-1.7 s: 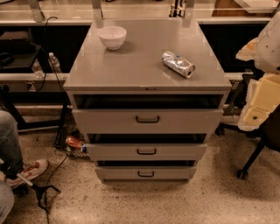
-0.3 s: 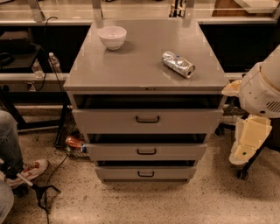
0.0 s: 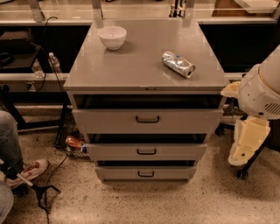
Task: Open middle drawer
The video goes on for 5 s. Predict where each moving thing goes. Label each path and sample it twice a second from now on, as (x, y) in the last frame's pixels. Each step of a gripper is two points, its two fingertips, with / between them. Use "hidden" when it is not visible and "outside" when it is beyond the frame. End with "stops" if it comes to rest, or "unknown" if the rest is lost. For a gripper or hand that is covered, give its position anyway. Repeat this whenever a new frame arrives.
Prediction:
robot gripper: (221, 93)/(234, 163) (217, 108)/(229, 177) (213, 121)/(223, 187) (209, 133)/(217, 197) (203, 141)/(209, 203) (195, 148)/(200, 205) (189, 151)/(193, 205) (186, 152)/(190, 203) (187, 150)/(191, 198) (187, 148)/(191, 193) (186, 147)/(191, 192)

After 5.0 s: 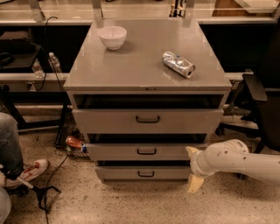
robot gripper: (186, 147)/(191, 192) (181, 145)/(186, 188) (176, 144)/(181, 185) (171, 142)/(176, 181) (167, 140)/(171, 178) (163, 138)/(166, 175) (164, 141)/(165, 172) (166, 145)/(166, 168) (166, 147)/(167, 162) stops

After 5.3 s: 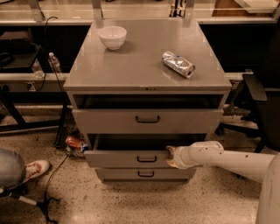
gray drawer with black handle: (147, 151) (147, 152) (147, 152) (147, 152) (147, 152) (147, 152) (147, 154) (147, 157) (147, 159) (147, 161) (147, 163)
robot gripper: (167, 147)/(167, 162) (167, 148)/(167, 168) (167, 146)/(169, 173) (168, 143)/(172, 176) (168, 140)/(174, 180) (172, 148)/(174, 173) (175, 151)/(175, 166) (177, 157)/(177, 172) (179, 161)/(179, 176) (181, 166)/(181, 181) (183, 170)/(182, 185)

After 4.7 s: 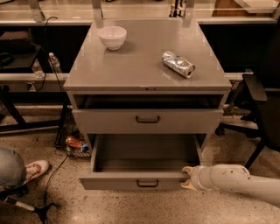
robot gripper: (182, 169)/(182, 185) (183, 170)/(182, 185) (183, 170)/(182, 185) (183, 170)/(182, 185) (183, 170)/(182, 185) (183, 170)/(182, 185) (183, 170)/(182, 186) (183, 170)/(183, 191) (185, 167)/(187, 203) (186, 165)/(190, 210) (185, 166)/(187, 208)

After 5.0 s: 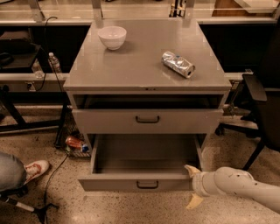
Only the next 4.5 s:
gray drawer with black handle: (147, 164) (147, 165) (147, 166) (147, 168) stops
robot gripper: (185, 166)/(187, 208) (184, 171)/(185, 200) (184, 175)/(183, 192) (184, 178)/(184, 194) (186, 181)/(185, 197) (186, 181)/(185, 197) (186, 181)/(185, 198) (189, 178)/(187, 199) (199, 167)/(195, 203) (205, 159)/(201, 206)

